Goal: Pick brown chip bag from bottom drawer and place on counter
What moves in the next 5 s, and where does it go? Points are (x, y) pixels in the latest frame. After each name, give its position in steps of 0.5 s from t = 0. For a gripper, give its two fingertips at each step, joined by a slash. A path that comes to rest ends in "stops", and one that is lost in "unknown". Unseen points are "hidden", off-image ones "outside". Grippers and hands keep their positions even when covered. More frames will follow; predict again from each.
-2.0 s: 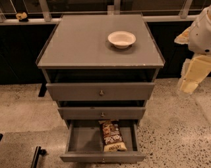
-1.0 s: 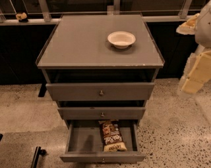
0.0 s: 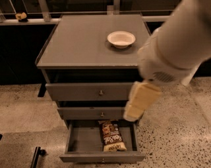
robot gripper with yellow fingers: (129, 119)/(138, 54) (114, 121)/(120, 70) (115, 122)/(121, 72) (120, 126)/(126, 77) (131, 135)/(141, 87) (142, 144)/(155, 97) (139, 157)/(154, 110) (132, 162)/(147, 117) (129, 165)/(142, 120) (124, 165)/(134, 121) (116, 158)/(126, 118)

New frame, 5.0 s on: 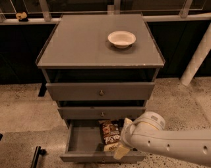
robot gripper with yellow fingers: (116, 158)/(126, 118) (115, 149)/(126, 117) (116, 143)/(126, 118) (117, 148)/(127, 121) (118, 151)/(127, 126) (116, 151)/(125, 129) (114, 151)/(122, 130) (113, 151)/(122, 130) (112, 152)/(121, 132) (111, 152)/(119, 134) (109, 152)/(117, 134)

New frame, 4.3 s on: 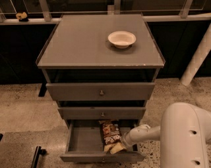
brown chip bag: (112, 136) (112, 136) (112, 136) (112, 136) (112, 136) (110, 136) (108, 136) stops
robot gripper with yellow fingers: (112, 153)/(120, 134) (110, 152)/(118, 134) (108, 152)/(116, 135) (107, 151)/(115, 135) (107, 151)/(115, 135) (107, 151)/(114, 135) (107, 151)/(114, 136) (106, 151)/(114, 136) (106, 151)/(114, 136) (106, 150)/(114, 135) (107, 148)/(113, 136)

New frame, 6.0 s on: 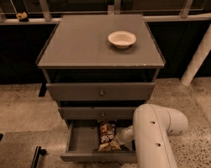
brown chip bag: (108, 136) (108, 136) (108, 136) (113, 136) (118, 136) hidden hidden (124, 145) (125, 144) (128, 141) (130, 136)
robot gripper with yellow fingers: (110, 144)/(112, 140) (110, 144)/(112, 140) (110, 144)/(112, 140) (116, 143)/(117, 140) (121, 142)/(123, 139) (118, 143)/(120, 139) (122, 145)/(123, 142) (128, 146)/(130, 143) (130, 144)/(131, 141) (132, 141)/(134, 138) (134, 136)/(136, 133)

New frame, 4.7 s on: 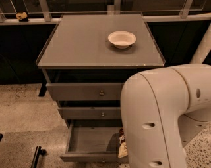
brown chip bag: (129, 140) (131, 134) (131, 127) (131, 122) (132, 118) (133, 116) (135, 115) (138, 108) (136, 99) (133, 86) (130, 71)
robot gripper with yellow fingers: (133, 140)/(135, 137) (135, 133)/(136, 130) (135, 126)/(136, 123) (135, 120)/(136, 118) (135, 116)/(137, 114) (136, 113)/(138, 110) (137, 110)/(139, 107) (141, 103)/(143, 100) (141, 93)/(142, 89) (138, 79)/(140, 75) (137, 61)/(140, 57)

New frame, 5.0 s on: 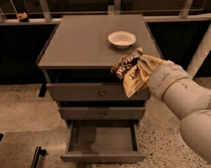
brown chip bag: (130, 71) (121, 56) (118, 52) (108, 44) (97, 36) (85, 28) (79, 25) (80, 32) (79, 38) (78, 43) (77, 45)
robot gripper with yellow fingers: (137, 61)/(140, 57) (128, 42)/(131, 37) (125, 35)/(128, 30) (114, 29)/(116, 24) (100, 21)/(103, 16) (86, 12)/(88, 7) (80, 10)/(82, 5) (83, 18)/(85, 13) (83, 28)/(85, 24) (82, 37)/(84, 33) (81, 41)/(83, 38)

